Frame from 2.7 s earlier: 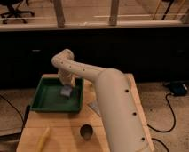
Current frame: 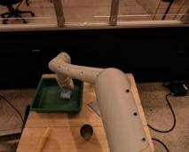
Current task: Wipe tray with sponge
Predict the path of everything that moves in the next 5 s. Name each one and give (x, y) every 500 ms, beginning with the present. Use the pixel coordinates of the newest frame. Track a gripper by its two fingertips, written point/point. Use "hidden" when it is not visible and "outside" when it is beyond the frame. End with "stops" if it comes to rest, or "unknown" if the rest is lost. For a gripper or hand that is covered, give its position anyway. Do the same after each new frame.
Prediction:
blue-gray sponge: (66, 93) (66, 93) (66, 93) (68, 93) (70, 93) (64, 93) (61, 97) (62, 98) (64, 96) (64, 95) (61, 100)
robot's right gripper: (66, 89)/(65, 89) (66, 90)/(65, 90) (66, 90)/(65, 90) (68, 91)/(67, 91) (70, 89)/(68, 89) (63, 90)/(62, 90) (59, 95)/(57, 95) (66, 97)/(65, 97) (68, 92)/(67, 92) (60, 92)/(59, 92) (57, 99)/(56, 99)

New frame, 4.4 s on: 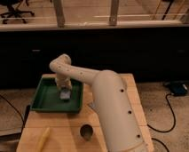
blue-gray sponge: (65, 94) (59, 99) (66, 103) (70, 98) (65, 95) (60, 99) (64, 102) (69, 99) (68, 96) (62, 98) (68, 101)
robot's right gripper: (62, 91)/(61, 91) (57, 98)/(56, 98) (65, 101)/(63, 101) (70, 94)/(68, 94) (61, 92)/(60, 93) (57, 97)/(56, 97) (62, 100)/(61, 101) (68, 96)/(67, 96) (66, 92)/(65, 92) (58, 96)/(57, 96) (64, 100)/(62, 100)

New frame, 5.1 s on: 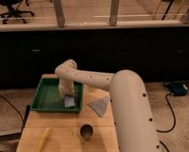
blue-gray sponge: (69, 101) (69, 97) (63, 95) (62, 96) stops
robot's right gripper: (66, 99)/(65, 99) (68, 93)/(67, 93) (60, 93)/(59, 93) (58, 94)/(57, 94) stops

